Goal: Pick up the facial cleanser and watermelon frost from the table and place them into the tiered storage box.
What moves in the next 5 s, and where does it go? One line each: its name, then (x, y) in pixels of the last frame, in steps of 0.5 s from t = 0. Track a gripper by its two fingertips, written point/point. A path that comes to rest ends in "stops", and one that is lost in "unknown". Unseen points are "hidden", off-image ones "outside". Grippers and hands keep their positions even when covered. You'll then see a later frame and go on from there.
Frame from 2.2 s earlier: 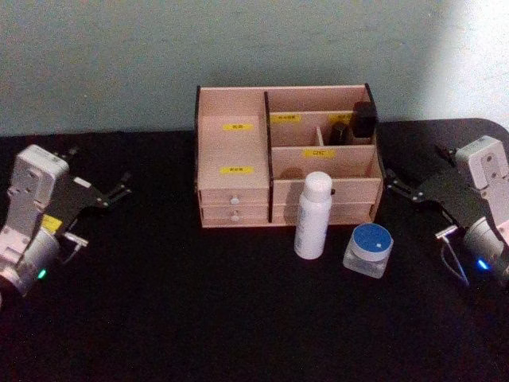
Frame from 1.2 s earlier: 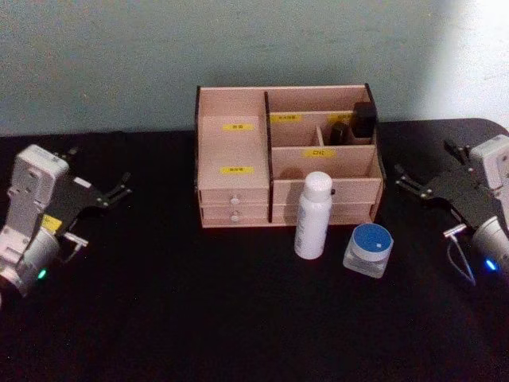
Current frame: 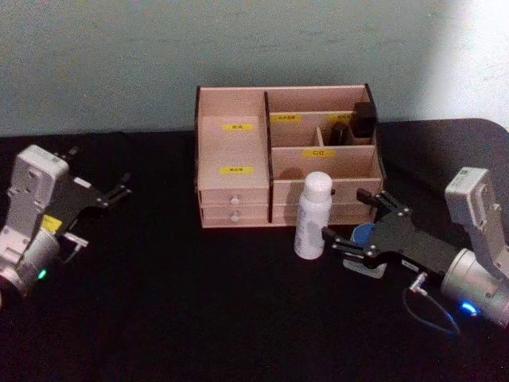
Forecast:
white cleanser bottle: (313, 215) (313, 215) (313, 215) (313, 215) (313, 215) (313, 216) (313, 184) (313, 143) (311, 101) (310, 96) (307, 105)
robot's right gripper: (327, 228)/(361, 191) (310, 232)/(343, 197) (298, 222)/(330, 189) (295, 221)/(326, 189) (297, 217)/(322, 192) (301, 214)/(319, 194) (300, 199)/(319, 179) (300, 123)/(321, 104) (299, 91)/(322, 73) (299, 92)/(321, 77) (296, 100)/(318, 85)

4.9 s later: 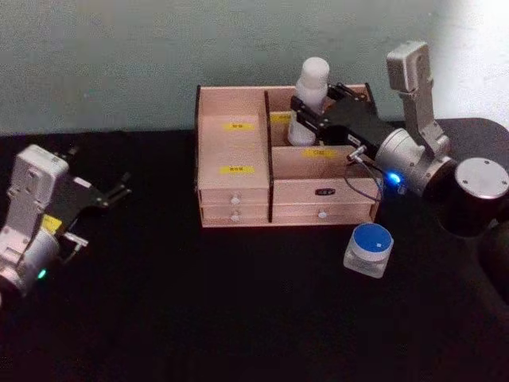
white cleanser bottle: (308, 103) (305, 113) (305, 115) (303, 119) stops
robot's right gripper: (296, 98)/(319, 84) (294, 108)/(315, 94) (293, 111)/(315, 97) (289, 114)/(320, 94) (289, 113)/(325, 88) (325, 123)/(363, 94) (357, 186)/(393, 154) (363, 227)/(397, 198) (360, 242)/(393, 214) (357, 251)/(389, 222) (357, 255)/(388, 226)

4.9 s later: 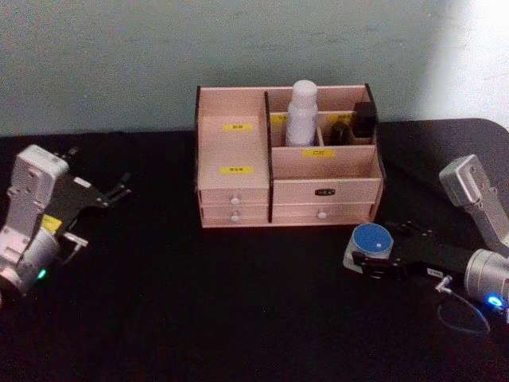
clear jar with blue lid: (368, 251) (367, 251) (363, 248) (346, 234) (329, 221) (302, 195) (267, 163) (244, 151) (237, 147) stops
robot's right gripper: (357, 254)/(388, 225) (357, 254)/(388, 225) (360, 249)/(383, 229) (360, 248)/(382, 227) (339, 236)/(358, 212) (297, 195)/(315, 169) (261, 161)/(280, 136) (235, 150)/(253, 126) (230, 146)/(249, 124) stops

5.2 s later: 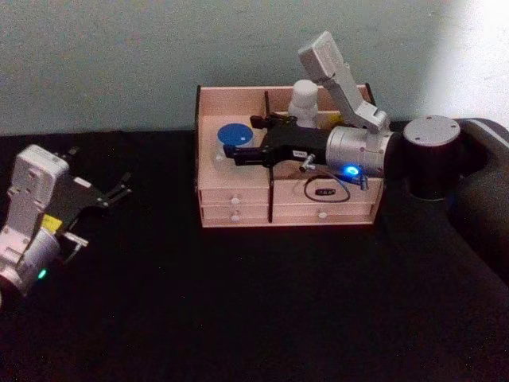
robot's right gripper: (227, 147)/(252, 120) (227, 145)/(254, 114) (256, 145)/(284, 110) (346, 170)/(382, 140) (420, 158)/(472, 141) (416, 175)/(467, 160) stops

